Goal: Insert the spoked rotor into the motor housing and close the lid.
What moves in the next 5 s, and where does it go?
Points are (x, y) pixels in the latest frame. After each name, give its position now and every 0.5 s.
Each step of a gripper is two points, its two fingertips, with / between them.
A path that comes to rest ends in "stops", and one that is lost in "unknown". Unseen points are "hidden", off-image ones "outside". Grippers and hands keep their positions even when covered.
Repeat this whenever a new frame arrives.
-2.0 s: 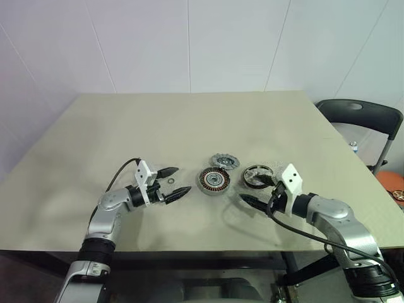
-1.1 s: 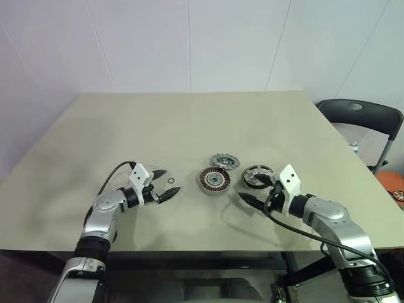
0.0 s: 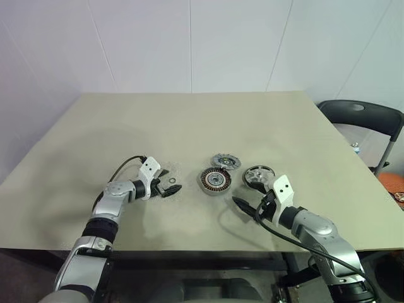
small metal ring: (172, 181) (170, 181) (170, 181) (176, 173) (207, 156) (216, 172) (215, 177) stops
left gripper: (169, 171)/(182, 186) (167, 171)/(180, 186) (166, 173)/(177, 184) (177, 172)/(178, 174) (208, 155)/(209, 157) (217, 170)/(217, 174) (217, 175)/(218, 179) (218, 176)/(218, 180) (216, 173)/(219, 181) (215, 170)/(219, 183) (212, 166)/(218, 177)
right gripper: (232, 197)/(248, 183) (234, 195)/(252, 181) (234, 194)/(252, 181) (233, 191)/(252, 176) (231, 188)/(250, 173) (230, 186)/(249, 172) (230, 186)/(251, 173) stops

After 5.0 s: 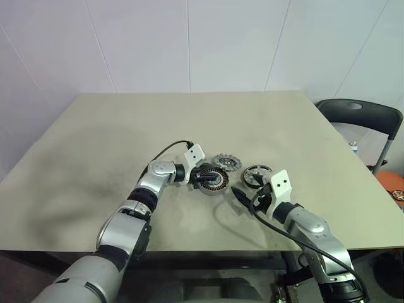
motor housing with copper coils: (213, 181) (213, 181) (212, 182) (212, 182) (212, 182) (211, 181) (209, 180) (206, 178) (211, 180) (205, 179) (198, 177)
gray round lid: (227, 162) (227, 163) (227, 163) (227, 163) (227, 163) (225, 163) (223, 162) (223, 162) (232, 162) (229, 170) (225, 177)
spoked rotor: (258, 177) (258, 177) (257, 177) (257, 177) (251, 169) (232, 159) (212, 168) (207, 170) (212, 176) (205, 175) (199, 175)
left gripper: (212, 165)/(218, 177) (214, 165)/(215, 168) (206, 148)/(207, 149) (193, 163)/(193, 165) (192, 162)/(192, 164) (191, 161)/(192, 163) (190, 160)/(190, 162) (187, 162)/(187, 163) stops
right gripper: (231, 186)/(252, 174) (240, 181)/(261, 172) (258, 171)/(276, 168) (257, 177)/(258, 174) (241, 178)/(245, 171) (229, 164)/(231, 159) (211, 170)/(212, 167) (206, 172)/(207, 169) (210, 184)/(211, 181) (203, 185)/(204, 182) (196, 186)/(197, 183)

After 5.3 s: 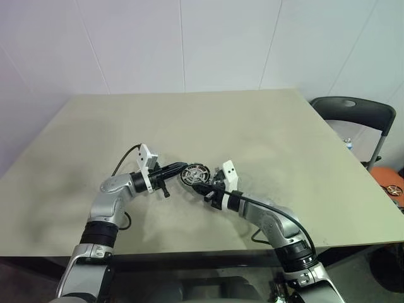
gray round lid: (223, 181) (223, 182) (223, 182) (223, 182) (224, 179) (224, 177) (224, 179) (226, 177) (225, 173) (224, 163) (213, 162)
left gripper: (187, 164)/(187, 166) (185, 165)/(185, 167) (182, 167)/(182, 169) (180, 169)/(180, 171) stops
right gripper: (192, 186)/(194, 184) (189, 179)/(191, 177) (190, 178)/(192, 175) (196, 185)/(197, 183) (207, 192)/(209, 189) (210, 181)/(211, 178) (206, 186)/(208, 184) (216, 183)/(218, 178) (226, 174)/(228, 169) (225, 166)/(227, 161) (212, 163)/(216, 157)

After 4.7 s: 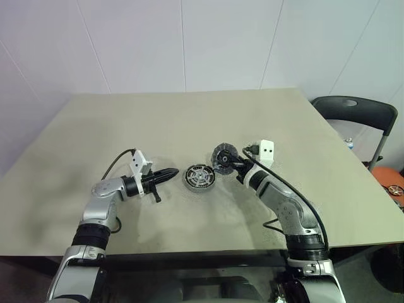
motor housing with copper coils: (199, 178) (186, 182) (199, 182) (200, 188) (201, 191) (200, 191) (199, 191) (200, 190) (200, 188) stops
gray round lid: (225, 158) (205, 165) (213, 165) (204, 169) (201, 173) (199, 179) (198, 186) (201, 187) (204, 186) (206, 186) (204, 183)
spoked rotor: (200, 176) (186, 182) (201, 176) (201, 185) (201, 190) hidden hidden hidden hidden (201, 184) (201, 184)
right gripper: (223, 162)/(225, 156) (205, 165)/(210, 158) (203, 162)/(208, 156) (201, 167)/(208, 158) (198, 175)/(208, 162) (191, 182)/(204, 167) (184, 190)/(199, 171) (189, 192)/(203, 173) (195, 191)/(207, 174) (199, 191)/(210, 175) (196, 186)/(209, 173)

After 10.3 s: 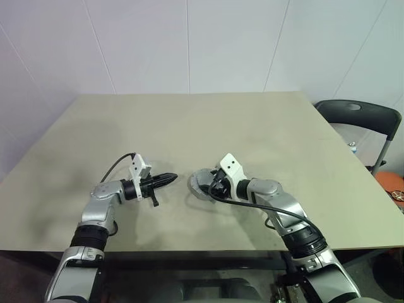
motor housing with copper coils: (205, 185) (203, 186) (204, 188) (206, 190) (207, 191) (207, 191) (198, 191) (188, 191) (184, 192) (182, 191) (182, 189)
gray round lid: (206, 182) (203, 184) (204, 186) (206, 187) (207, 188) (207, 188) (198, 188) (188, 189) (184, 190) stops
left gripper: (177, 174)/(177, 176) (192, 174)/(192, 176) (199, 178)/(200, 180) (201, 181)/(202, 182) (202, 182)/(202, 184) (201, 183)/(201, 185) (196, 182)/(197, 184) (192, 181)/(193, 182) (183, 184)/(184, 186) (175, 168)/(176, 170) (171, 151)/(172, 153)
right gripper: (199, 186)/(211, 172) (196, 188)/(208, 173) (197, 190)/(209, 176) (203, 189)/(217, 177) (212, 188)/(227, 178) (220, 191)/(236, 186) (205, 189)/(212, 186) (190, 185)/(191, 183) (191, 185)/(193, 183) (192, 182)/(193, 180) (192, 179)/(194, 177)

